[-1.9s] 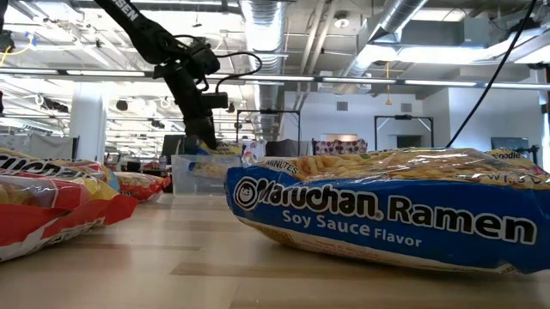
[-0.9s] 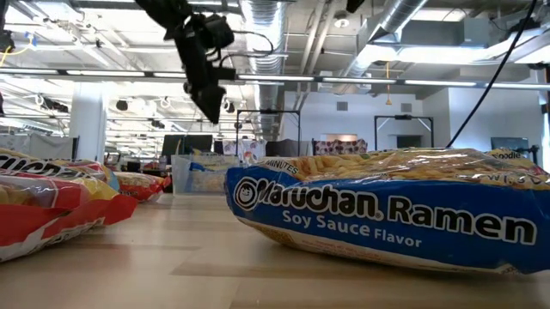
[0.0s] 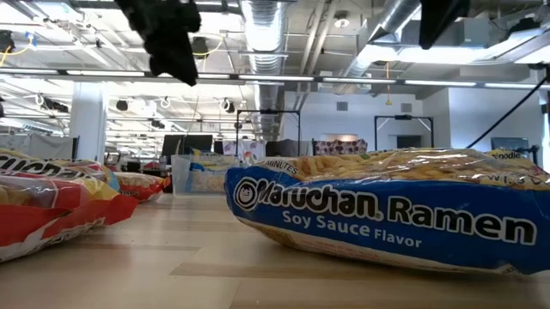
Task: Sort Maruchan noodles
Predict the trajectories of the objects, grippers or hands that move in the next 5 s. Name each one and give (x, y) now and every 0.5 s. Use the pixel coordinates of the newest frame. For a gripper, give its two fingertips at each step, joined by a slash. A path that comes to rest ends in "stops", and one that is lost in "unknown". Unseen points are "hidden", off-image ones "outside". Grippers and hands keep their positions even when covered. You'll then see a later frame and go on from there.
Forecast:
robot's left gripper: (194, 83)/(195, 77) (180, 60)/(178, 50) (179, 50)/(176, 39) (178, 63)/(175, 52) (181, 69)/(179, 59) (179, 71)/(176, 61) (179, 71)/(176, 61) (179, 71)/(176, 61) (179, 72)/(176, 62) stops
robot's right gripper: (421, 46)/(424, 49) (431, 66)/(435, 70) (368, 49)/(370, 58) (344, 75)/(348, 85) (383, 113)/(388, 116) (419, 127)/(424, 126) (468, 167)/(472, 162) (481, 194)/(486, 190) (478, 197)/(481, 196) (469, 184)/(470, 184) (444, 164)/(444, 164)

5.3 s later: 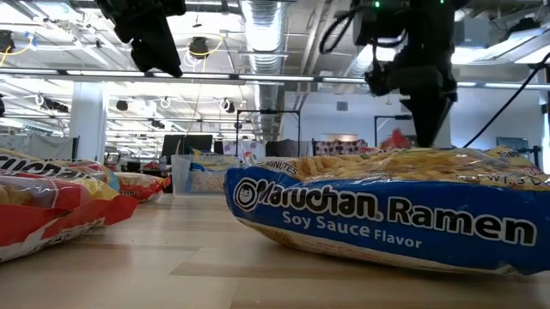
red-orange ramen packet: (418, 163) (395, 141) (348, 104) (324, 82) hidden hidden hidden hidden hidden hidden hidden
robot's left gripper: (181, 74)/(179, 66) (184, 89)/(189, 80) (221, 64)/(228, 46) (244, 72)/(251, 53) (254, 75)/(260, 53) (248, 43)/(250, 18) (243, 31)/(243, 6) (242, 32)/(243, 7) (243, 33)/(243, 8) (241, 37)/(242, 13) (241, 38)/(243, 14)
robot's right gripper: (423, 149)/(423, 149) (397, 127)/(397, 127) (350, 92)/(350, 92) (326, 69)/(326, 69) (327, 68)/(327, 68) (345, 75)/(346, 80) (364, 105)/(367, 114) (372, 137)/(367, 140) (372, 168)/(360, 164) (368, 202)/(360, 195) (359, 184)/(359, 184)

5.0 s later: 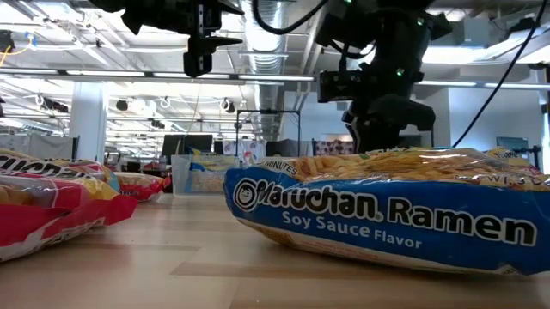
red-orange ramen packet: hidden (334, 140) (310, 121) (290, 113) (292, 143) (292, 156) (292, 159) (292, 163) (292, 167) hidden hidden
robot's left gripper: (241, 38)/(243, 14) (241, 38)/(243, 14) (242, 34)/(242, 10) (241, 40)/(241, 18) (241, 44)/(242, 23) (241, 46)/(242, 25) (241, 46)/(242, 26) (241, 46)/(242, 26) (241, 46)/(242, 25) (241, 45)/(242, 24) (228, 34)/(228, 12)
robot's right gripper: (359, 187)/(359, 187) (327, 128)/(326, 128) (304, 115)/(304, 115) (290, 108)/(290, 108) (287, 138)/(287, 137) (293, 150)/(293, 149) (289, 158)/(290, 158) (290, 159)/(291, 155) (290, 161)/(292, 155) (291, 156)/(293, 150) (308, 103)/(311, 100)

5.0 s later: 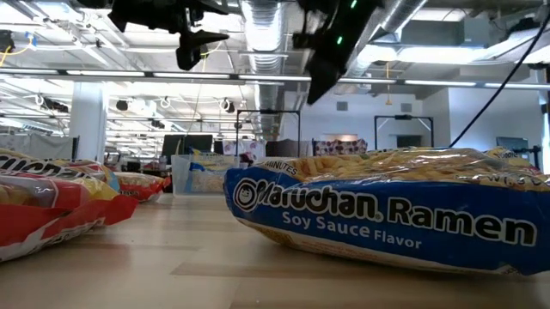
red and yellow ramen packet: (45, 203) (45, 203) (45, 203) (45, 203) (45, 203) (45, 203) (45, 203) (43, 205) (41, 214) (66, 220) (82, 221)
beef ramen packet with light blue edges: (58, 184) (58, 184) (58, 184) (58, 184) (58, 184) (58, 184) (58, 184) (58, 184) (64, 186) (105, 187) (137, 180)
robot's left gripper: (228, 34)/(228, 12) (209, 33)/(209, 10) (156, 49)/(157, 25) (91, 51)/(92, 23) (62, 79)/(62, 49) (38, 136)/(44, 109) (19, 172)/(22, 149) outside outside (36, 185)/(36, 185) (135, 138)/(135, 138)
robot's right gripper: (308, 103)/(311, 100) (329, 56)/(332, 56) (332, 40)/(335, 42) (334, 41)/(336, 43) (334, 41)/(336, 43) (333, 41)/(336, 44) (333, 41)/(336, 44) (333, 40)/(335, 43) (333, 40)/(335, 43) (333, 40)/(335, 43) (332, 26)/(333, 38)

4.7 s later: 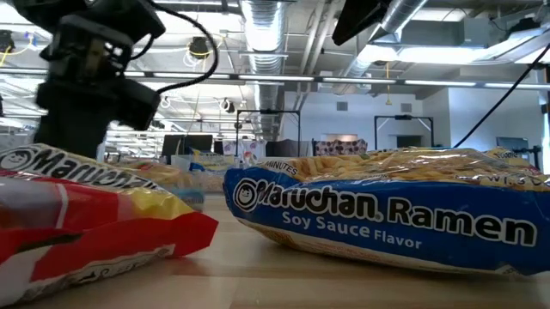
beef ramen packet with light blue edges: (131, 187) (142, 175) (149, 174) (153, 174) (157, 173) (160, 172) (165, 171) (171, 169) (174, 169) (170, 176) (181, 173)
robot's left gripper: (84, 166)/(84, 166) (135, 137)/(135, 137) (142, 140)/(142, 140) (146, 140)/(146, 140) (152, 137)/(152, 137) (153, 134)/(153, 134) (162, 131)/(162, 131) (171, 126)/(171, 126) (175, 126)/(175, 126) (179, 122)/(179, 122) (183, 117)/(183, 117)
robot's right gripper: (333, 39)/(336, 44) (325, 25)/(325, 39) (284, 9)/(285, 27) (250, 11)/(254, 29) (231, 81)/(236, 97) (204, 104)/(210, 122) (217, 119)/(226, 148) (226, 125)/(235, 157) (220, 139)/(231, 172) (204, 136)/(212, 162) (214, 148)/(214, 149)

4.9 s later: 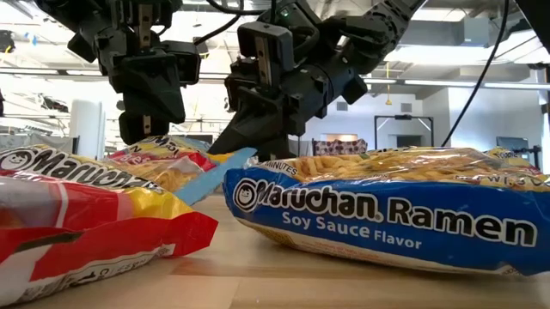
beef ramen packet with light blue edges: (171, 175) (221, 162) (276, 144) (323, 123) (345, 129) (362, 142) (379, 154) (378, 162) (378, 166) stops
robot's left gripper: (183, 119)/(183, 119) (200, 104)/(200, 104) (224, 69)/(224, 69) (235, 55)/(235, 55) (238, 62)/(238, 62) (239, 65)/(239, 65) (239, 65)/(239, 65) (239, 66)/(239, 65) (239, 66)/(239, 66) (239, 65)/(239, 65) (220, 26)/(220, 26)
robot's right gripper: (210, 150)/(210, 151) (254, 122)/(254, 122) (296, 106)/(296, 106) (338, 92)/(338, 92) (367, 93)/(367, 93) (382, 113)/(382, 113) (381, 140)/(381, 139) (385, 147)/(385, 146) (388, 147)/(388, 143) (389, 137)/(389, 133) (396, 116)/(396, 113)

